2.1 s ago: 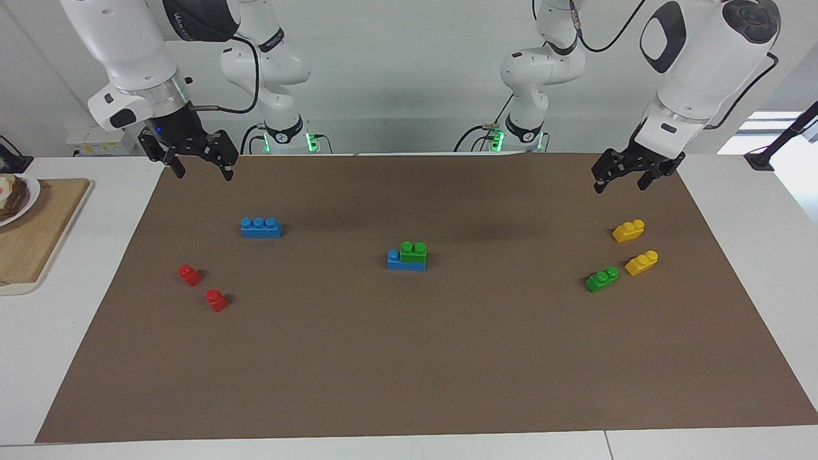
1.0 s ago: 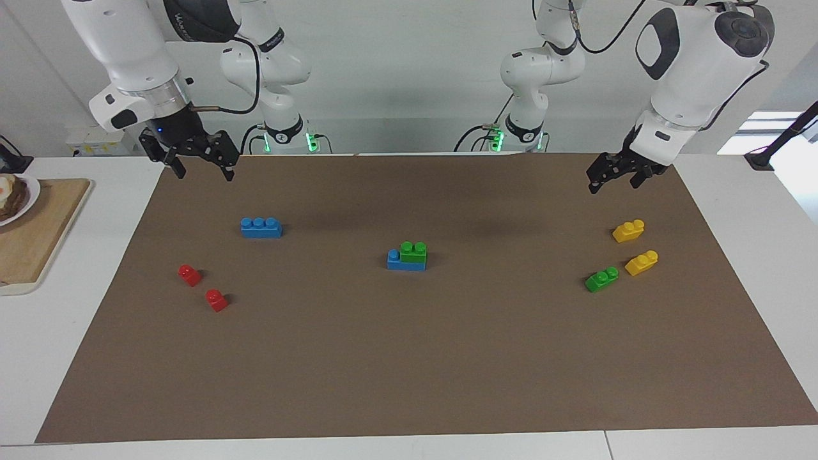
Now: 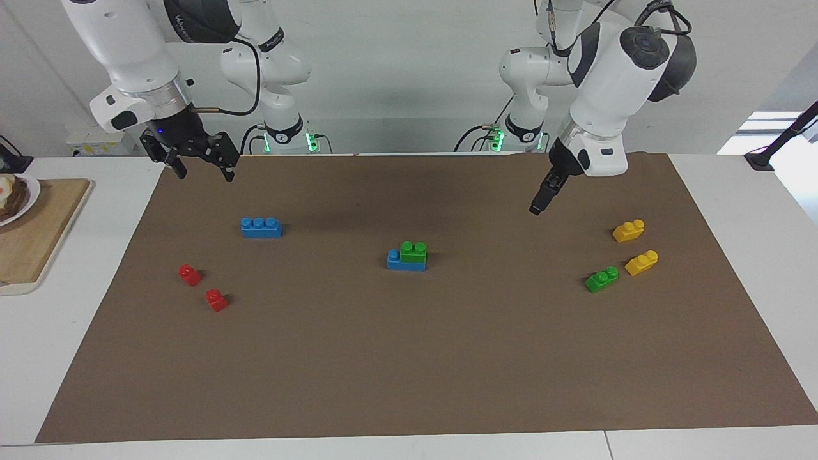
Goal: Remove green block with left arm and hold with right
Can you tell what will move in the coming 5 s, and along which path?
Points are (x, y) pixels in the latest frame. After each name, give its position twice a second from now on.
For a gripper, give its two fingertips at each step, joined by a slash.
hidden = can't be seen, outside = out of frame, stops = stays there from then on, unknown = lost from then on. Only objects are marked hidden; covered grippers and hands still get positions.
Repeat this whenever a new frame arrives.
robot's left gripper: (537, 211)/(553, 186) (503, 234)/(509, 202) (469, 250)/(467, 218) (438, 257)/(436, 226) (434, 264)/(432, 233) (435, 265)/(432, 233) (431, 268)/(427, 238) (422, 264)/(420, 234) (416, 265)/(414, 236) stops
robot's right gripper: (185, 175)/(229, 179) (211, 170)/(239, 189) (276, 178)/(284, 205) (329, 198)/(333, 227) (355, 216)/(356, 245) (369, 233)/(369, 261) (383, 242)/(384, 268) (391, 248)/(393, 273) (394, 250)/(396, 275) (385, 260)/(386, 277) (386, 259)/(387, 277)

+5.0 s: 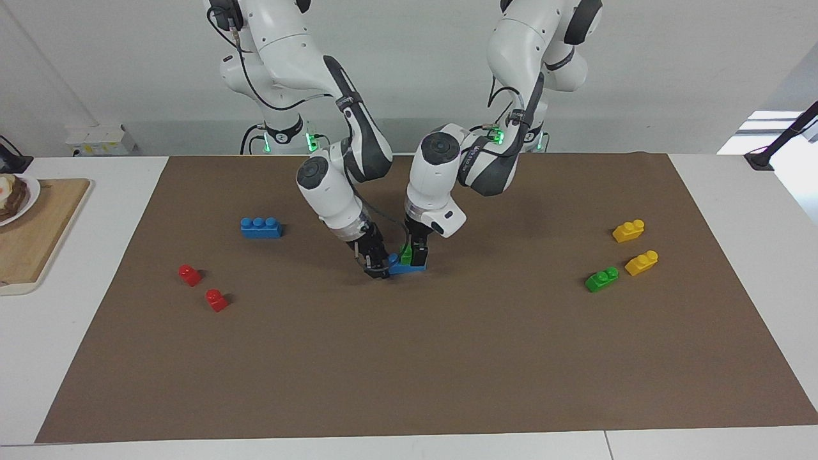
green block: (413, 254) (413, 254) (412, 253) (410, 253) (412, 249) (446, 227) (494, 223) (547, 220) (586, 222) (574, 232) (572, 233)
long blue block: (405, 263) (405, 263) (405, 263) (404, 263) (404, 264) (404, 263) (394, 267) (321, 266) (252, 262) (258, 264) (259, 267)
robot's left gripper: (415, 265)/(412, 236) (416, 266)/(413, 237) (416, 266)/(413, 238) (415, 263)/(413, 248) (413, 262)/(412, 251) (453, 239)/(452, 227) (494, 235)/(500, 225) (548, 228)/(558, 222) (579, 231)/(590, 227) (567, 237)/(578, 235) (563, 239)/(575, 236)
robot's right gripper: (386, 260)/(386, 277) (394, 253)/(395, 274) (394, 260)/(394, 270) (393, 261)/(393, 271) (392, 263)/(392, 273) (393, 262)/(393, 272) (387, 266)/(387, 276) (302, 266)/(301, 277) (240, 262)/(238, 273) (248, 263)/(246, 274) (250, 267)/(248, 278)

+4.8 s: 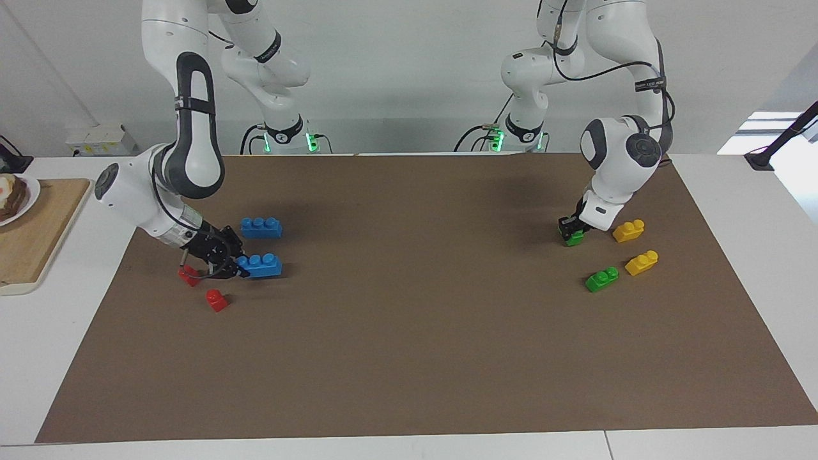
robot's left gripper: (566, 239)/(577, 236) (560, 240)/(581, 235) (572, 238)/(602, 231) (587, 222)/(620, 214) (598, 215)/(632, 207) (603, 211)/(640, 206) (591, 201)/(632, 199) (594, 203)/(635, 200) (596, 200)/(637, 197) (598, 192)/(640, 190) (598, 192)/(640, 190)
robot's right gripper: (249, 264)/(247, 275) (250, 268)/(248, 279) (250, 269)/(248, 280) (250, 263)/(245, 284) (247, 250)/(241, 280) (224, 231)/(217, 264) (194, 202)/(206, 227) (165, 181)/(202, 190) (159, 181)/(201, 190) stops

